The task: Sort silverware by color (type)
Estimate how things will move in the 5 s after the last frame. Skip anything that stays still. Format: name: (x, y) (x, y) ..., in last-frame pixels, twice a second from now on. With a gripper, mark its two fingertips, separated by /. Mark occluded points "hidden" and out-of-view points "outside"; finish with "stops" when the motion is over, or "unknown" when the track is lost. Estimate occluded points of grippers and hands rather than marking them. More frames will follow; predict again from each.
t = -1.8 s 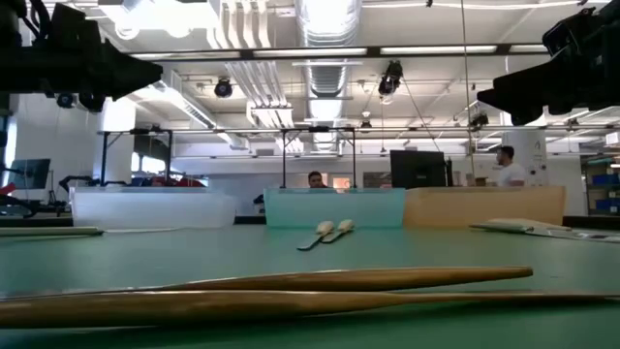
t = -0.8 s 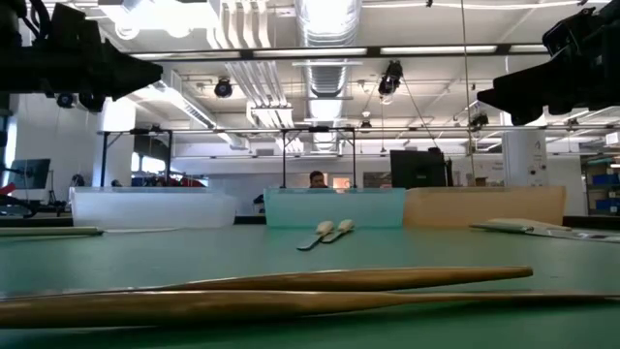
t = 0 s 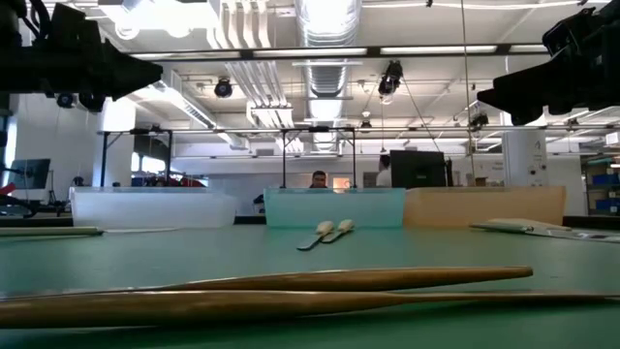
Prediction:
robot's left gripper: (162, 77)/(164, 72) (162, 77)/(164, 72) (162, 77)/(164, 72) (149, 73)/(153, 64) (162, 58)/(168, 49) (156, 80)/(165, 72) (46, 134)/(57, 129) (20, 167)/(29, 163) (16, 201)/(26, 200) (4, 227)/(18, 230) outside/(4, 250)

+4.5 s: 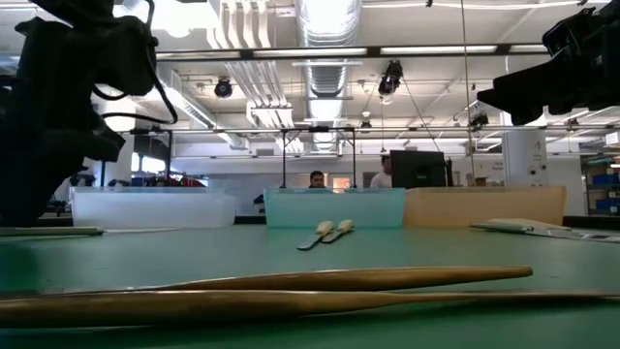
green-handled knife: (85, 231) (94, 226) (103, 220) (122, 206) (170, 164) (175, 146) (139, 178) hidden hidden hidden hidden
robot's left gripper: (4, 227)/(18, 230) outside/(4, 250) outside (62, 210)/(67, 210) (146, 169)/(152, 169) (140, 152)/(144, 153) (89, 170)/(90, 173) (96, 167)/(95, 179) (199, 153)/(210, 149) (291, 168)/(308, 164) (319, 198)/(335, 201)

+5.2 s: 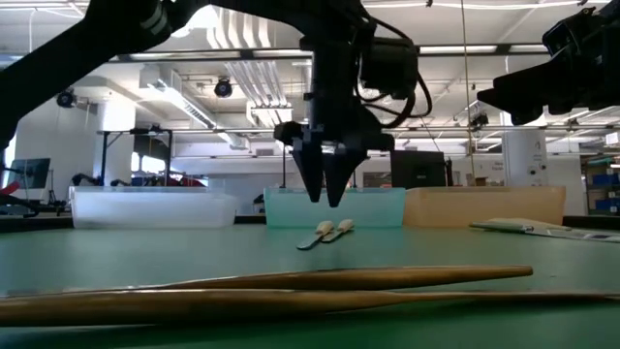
cream-handled knife: (318, 236) (317, 237) (299, 235) (287, 235) (314, 202) (350, 146) (313, 157) hidden hidden hidden hidden
robot's left gripper: (316, 202)/(332, 207) (326, 227)/(345, 231) (322, 249)/(331, 251) (321, 252)/(330, 253) (340, 193)/(347, 193) (363, 117)/(368, 116) (346, 131)/(349, 132) (348, 165)/(355, 166) (374, 135)/(383, 128) (373, 161)/(385, 156) (363, 198)/(377, 196)

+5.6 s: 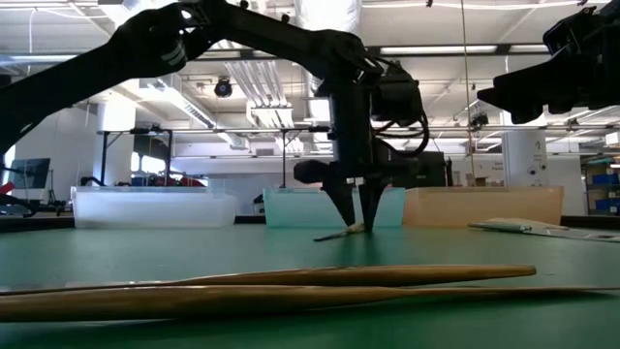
cream-handled knife: (347, 231) (353, 203) (369, 102) (378, 111) (336, 175) (338, 175) hidden hidden hidden hidden hidden
robot's left gripper: (352, 237)/(365, 238) (362, 219)/(368, 219) (386, 90)/(390, 88) (391, 96)/(393, 96) (359, 166)/(362, 167) (358, 163)/(362, 164) (357, 163)/(361, 164) (347, 171)/(358, 172) (394, 117)/(398, 108) (388, 132)/(402, 119) (363, 92)/(389, 57)

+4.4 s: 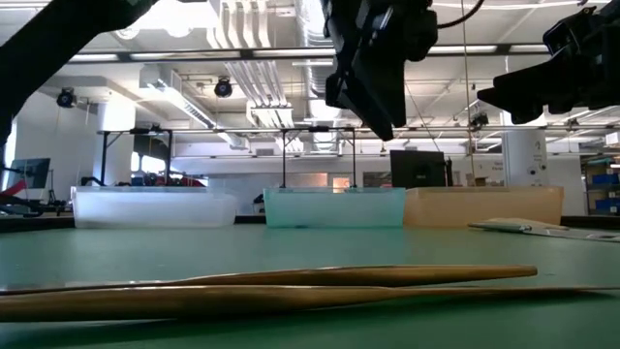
gold knife: (289, 281) (289, 281) (289, 281) (289, 281) (291, 279) (305, 244) (326, 188) (347, 131) hidden hidden hidden
robot's left gripper: (389, 137)/(400, 126) (376, 90)/(405, 56) (283, 211)/(275, 207) (284, 271)/(270, 289) (325, 269)/(324, 284) outside (359, 259)/(359, 259) (394, 134)/(394, 134) outside outside outside
robot's right gripper: (495, 92)/(480, 102) (494, 92)/(480, 102) (494, 92)/(480, 102) (494, 92)/(480, 102) (494, 92)/(480, 102) (494, 92)/(480, 102) (494, 92)/(480, 102) (494, 98)/(479, 97) (505, 88)/(484, 82) (490, 21)/(477, 53) (481, 29)/(473, 63)

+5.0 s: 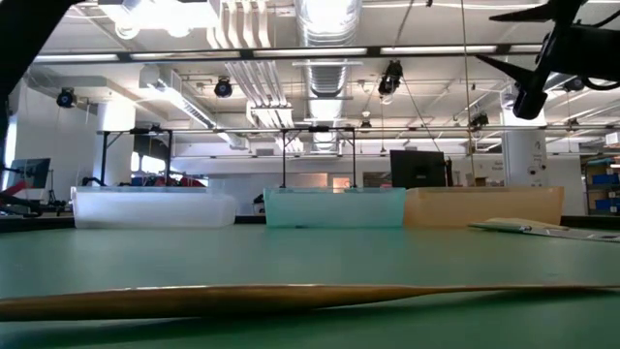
gold knife: hidden (429, 23) (421, 31) (421, 29) (422, 29) (426, 29) (435, 50) (453, 103) (471, 156) hidden hidden
robot's left gripper: outside (437, 2)/(437, 2) (426, 15)/(426, 15) (426, 13)/(426, 13) (428, 13)/(428, 13) (426, 14)/(427, 14) (423, 19)/(429, 12) (415, 28)/(422, 20) (403, 18)/(410, 9) (398, 24)/(405, 15) (398, 24)/(405, 15)
robot's right gripper: (481, 29)/(473, 63) (456, 28)/(454, 61) (420, 35)/(428, 60) (408, 31)/(416, 51) (398, 40)/(408, 56) (408, 45)/(408, 46) (421, 45)/(421, 46) (467, 104)/(467, 104) (480, 158)/(480, 158) (491, 187)/(492, 187) (495, 199)/(497, 199)

